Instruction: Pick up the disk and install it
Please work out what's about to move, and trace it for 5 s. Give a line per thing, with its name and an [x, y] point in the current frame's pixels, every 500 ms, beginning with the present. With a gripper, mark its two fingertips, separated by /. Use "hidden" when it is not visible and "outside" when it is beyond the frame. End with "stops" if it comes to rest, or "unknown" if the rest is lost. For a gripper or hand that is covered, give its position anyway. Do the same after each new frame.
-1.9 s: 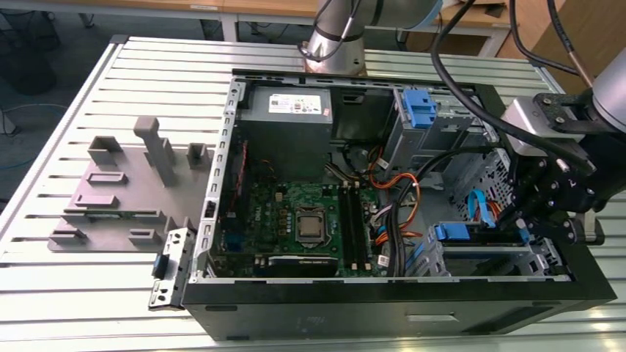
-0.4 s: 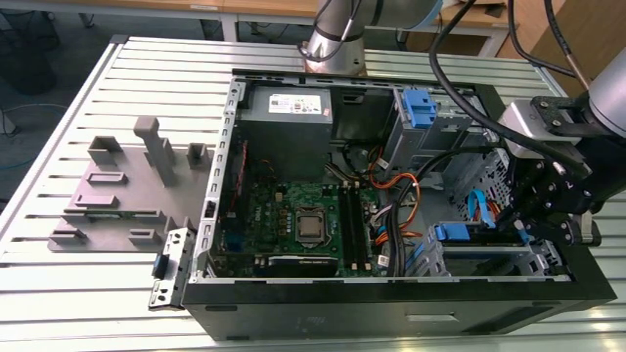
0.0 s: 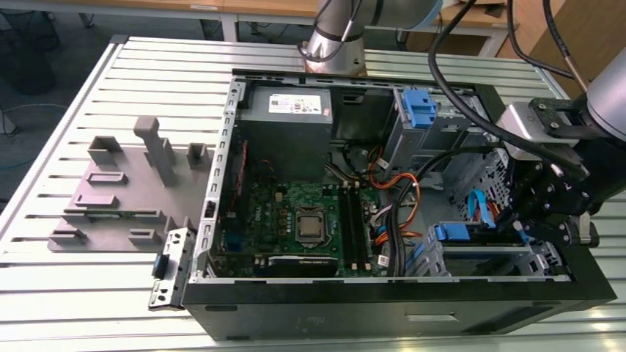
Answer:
gripper: [507, 224]/[509, 229] [506, 225]/[508, 230] [506, 225]/[508, 230] [506, 225]/[508, 230] [504, 222]/[509, 234] [504, 220]/[510, 235] [508, 216]/[514, 231] [512, 212]/[519, 227] stops

